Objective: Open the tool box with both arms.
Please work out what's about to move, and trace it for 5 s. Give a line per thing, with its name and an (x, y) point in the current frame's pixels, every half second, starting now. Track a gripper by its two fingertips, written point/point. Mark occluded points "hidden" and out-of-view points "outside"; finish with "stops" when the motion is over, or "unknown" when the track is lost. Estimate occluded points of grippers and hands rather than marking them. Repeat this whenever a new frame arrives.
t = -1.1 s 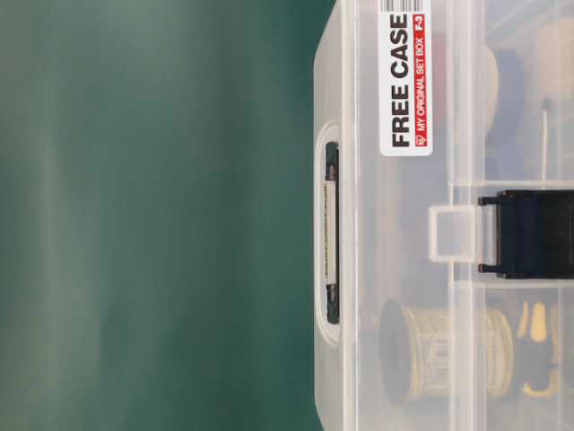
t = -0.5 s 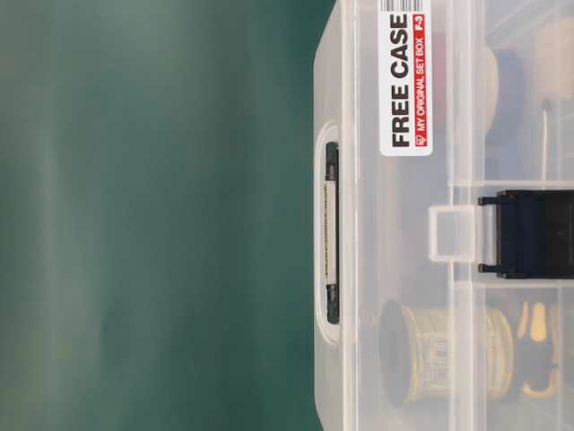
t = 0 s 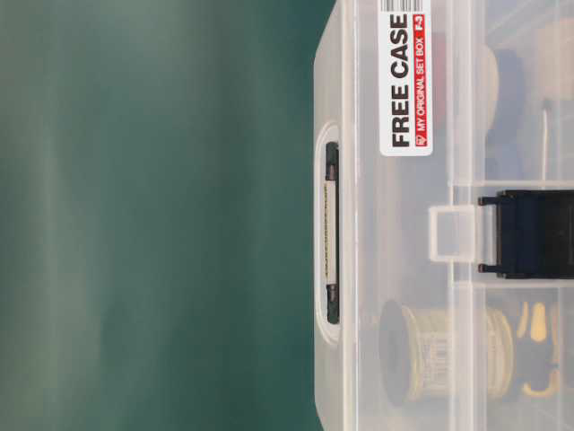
translucent plastic toolbox lid: (381, 231) (381, 231) (381, 231) (381, 231) (381, 231) (366, 231) (329, 230) (311, 230) (285, 229) (277, 225) (290, 226)
black robot gripper: outside outside outside (333, 6)/(337, 3) (333, 6)/(337, 3) (333, 6)/(337, 3) outside outside (245, 11)/(250, 5) (254, 23)/(259, 17) (258, 24)/(264, 19)

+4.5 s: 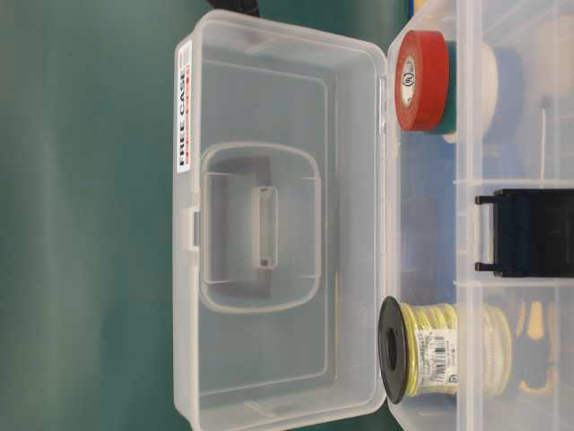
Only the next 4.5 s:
translucent plastic toolbox lid: (277, 225) (290, 226) (303, 227) (313, 228) stops
black robot gripper: (254, 23)/(259, 17) (258, 24)/(264, 19) (263, 25)/(269, 20) (267, 26)/(274, 21) (269, 23)/(278, 17) (270, 22)/(280, 15) outside outside outside outside

